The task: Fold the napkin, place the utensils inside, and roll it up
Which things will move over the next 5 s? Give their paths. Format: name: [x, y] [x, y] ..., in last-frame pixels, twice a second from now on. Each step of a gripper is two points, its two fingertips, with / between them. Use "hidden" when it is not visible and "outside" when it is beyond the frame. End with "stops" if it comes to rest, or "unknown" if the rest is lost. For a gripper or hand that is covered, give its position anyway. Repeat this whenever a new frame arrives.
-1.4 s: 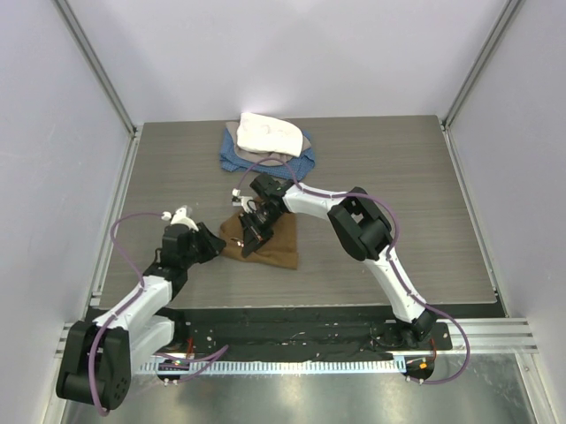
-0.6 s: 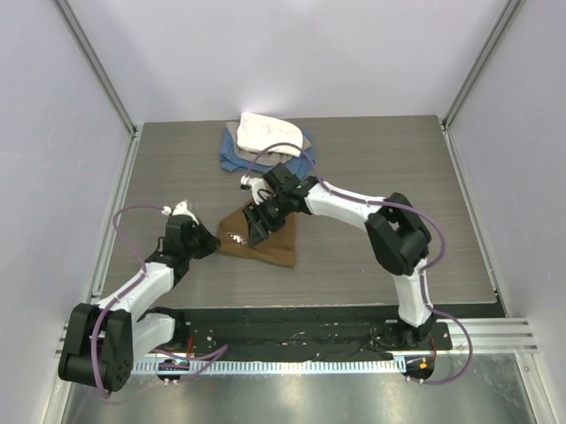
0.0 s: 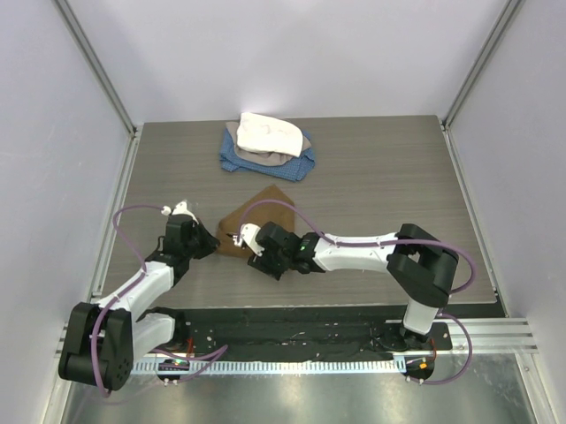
brown napkin: [262, 226] [261, 234] [259, 242] [258, 249] [260, 250] [262, 249] [264, 248] [265, 246] [265, 246] [262, 248] [261, 251]
metal utensil: [234, 237] [233, 241] [232, 245] [231, 249] [232, 247] [233, 246] hidden [232, 245] stops
robot's right gripper: [268, 268]/[276, 250] [274, 262]/[280, 248] [271, 265]/[273, 260] [261, 285]/[263, 281] [264, 283]/[265, 282] [259, 262]/[272, 250] [255, 289]/[267, 268] [262, 294]/[273, 273] [270, 296]/[278, 279] [271, 293]/[274, 289] [272, 293]/[273, 292]

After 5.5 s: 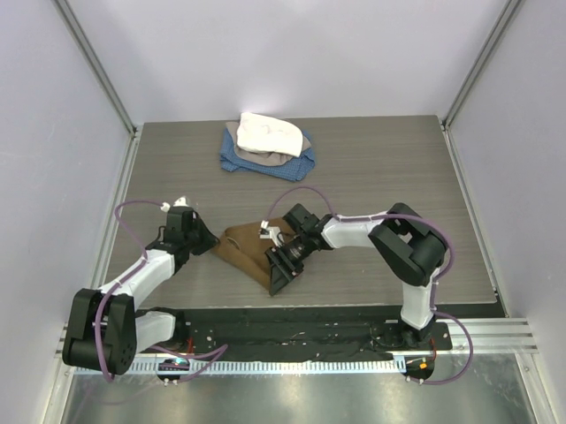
brown napkin: [262, 251] [266, 249] [267, 248] [267, 248] [269, 247] [272, 247] [277, 251] [279, 252] [279, 251] [280, 249] [280, 243]
robot's left gripper: [216, 239]/[217, 239] [216, 239]/[216, 239] [217, 238]/[217, 238] [218, 237]/[219, 237] [218, 236]/[219, 235] [208, 245]/[227, 234] [219, 249]/[235, 240] [229, 251]/[239, 244] [228, 252]/[238, 245] [235, 251]/[236, 251] [235, 248]/[235, 247]
robot's right gripper: [271, 293]/[278, 287] [257, 265]/[273, 245] [237, 265]/[251, 240] [234, 262]/[246, 239] [237, 257]/[242, 249] [246, 259]/[249, 253] [253, 263]/[255, 258] [256, 263]/[258, 258] [256, 262]/[258, 258] [255, 264]/[259, 255] [257, 262]/[267, 237]

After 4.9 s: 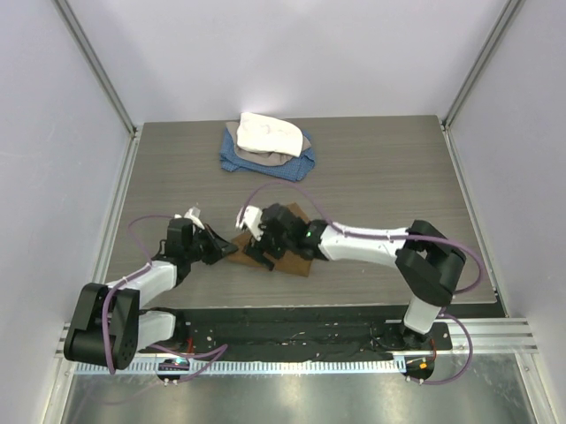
robot's left gripper: [235, 248]/[235, 248] [233, 248]/[233, 248] [233, 247]/[234, 246] [226, 246]/[236, 235] [219, 247]/[233, 235] [228, 241]/[240, 232] [236, 238]/[242, 234] stops
robot's right gripper: [258, 260]/[269, 235] [251, 267]/[260, 241] [249, 260]/[252, 250] [249, 257]/[251, 252] [250, 261]/[252, 258] [254, 259]/[255, 258] [255, 258]/[256, 258] [256, 253]/[265, 248] [267, 260]/[282, 240] [279, 275]/[291, 254] [284, 276]/[289, 269]

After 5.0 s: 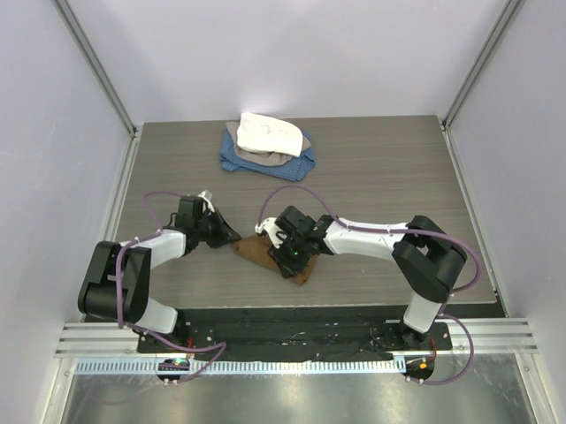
brown napkin: [280, 254] [279, 257] [279, 256] [279, 256] [279, 256] [278, 257] [276, 259] [273, 263] [275, 263] [274, 261] [272, 259]
robot's left gripper: [239, 237]/[239, 237] [238, 238]/[238, 238] [239, 238]/[239, 238] [240, 238]/[240, 238] [240, 238]/[240, 238] [236, 238]/[242, 233] [220, 246]/[236, 235] [228, 252]/[235, 246] [234, 250]/[235, 250] stops
robot's right gripper: [284, 277]/[288, 270] [282, 278]/[286, 275] [282, 267]/[296, 254] [252, 267]/[265, 243] [248, 265]/[257, 244] [252, 262]/[258, 249] [247, 267]/[251, 259] [244, 268]/[247, 261] [251, 262]/[263, 245] [273, 278]/[286, 255] [282, 285]/[296, 263]

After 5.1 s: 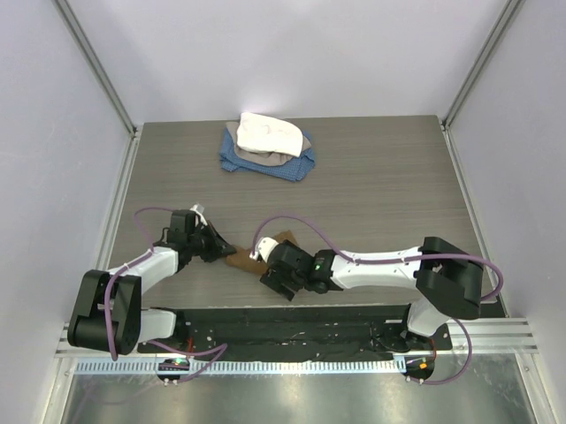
robot's left gripper: [234, 250]/[234, 250] [234, 251]/[234, 251] [234, 252]/[234, 252] [234, 252]/[234, 252] [234, 252]/[234, 252] [234, 252]/[234, 252] [235, 251]/[235, 251] [225, 249]/[238, 240] [218, 253]/[234, 243] [228, 251]/[236, 246] [233, 248]/[234, 248]
robot's right gripper: [283, 287]/[296, 264] [284, 285]/[299, 265] [272, 282]/[287, 258] [279, 290]/[293, 267] [283, 288]/[296, 267] [265, 282]/[276, 258] [262, 277]/[270, 256] [263, 274]/[266, 265] [260, 275]/[263, 272] [260, 273]/[263, 272] [259, 255]/[270, 248]

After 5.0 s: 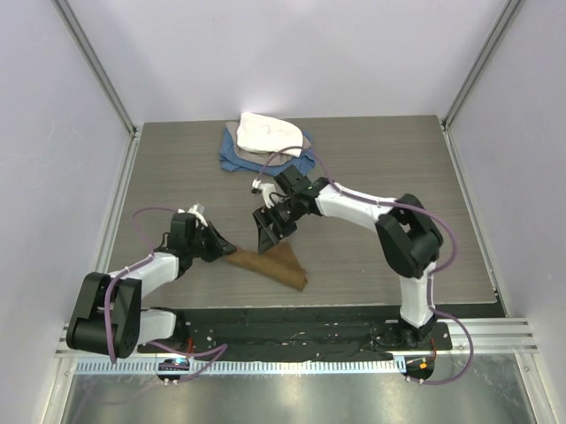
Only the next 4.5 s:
brown napkin: [272, 266] [270, 266] [268, 266] [265, 266] [265, 264] [266, 261] [269, 260] [270, 261] [270, 256] [275, 242]
robot's left gripper: [233, 248]/[234, 248] [233, 248]/[233, 248] [233, 248]/[235, 247] [217, 241]/[234, 230] [223, 254]/[236, 246] [232, 249]/[233, 248] [235, 246]/[236, 245] [235, 246]/[236, 245] [222, 239]/[238, 229] [223, 245]/[239, 235]
robot's right gripper: [259, 253]/[270, 244] [257, 276]/[267, 250] [263, 268]/[270, 252] [259, 270]/[262, 266] [259, 270]/[261, 270] [260, 258]/[269, 253] [255, 264]/[266, 239] [262, 270]/[271, 246] [267, 260]/[271, 254] [268, 252]/[273, 248]

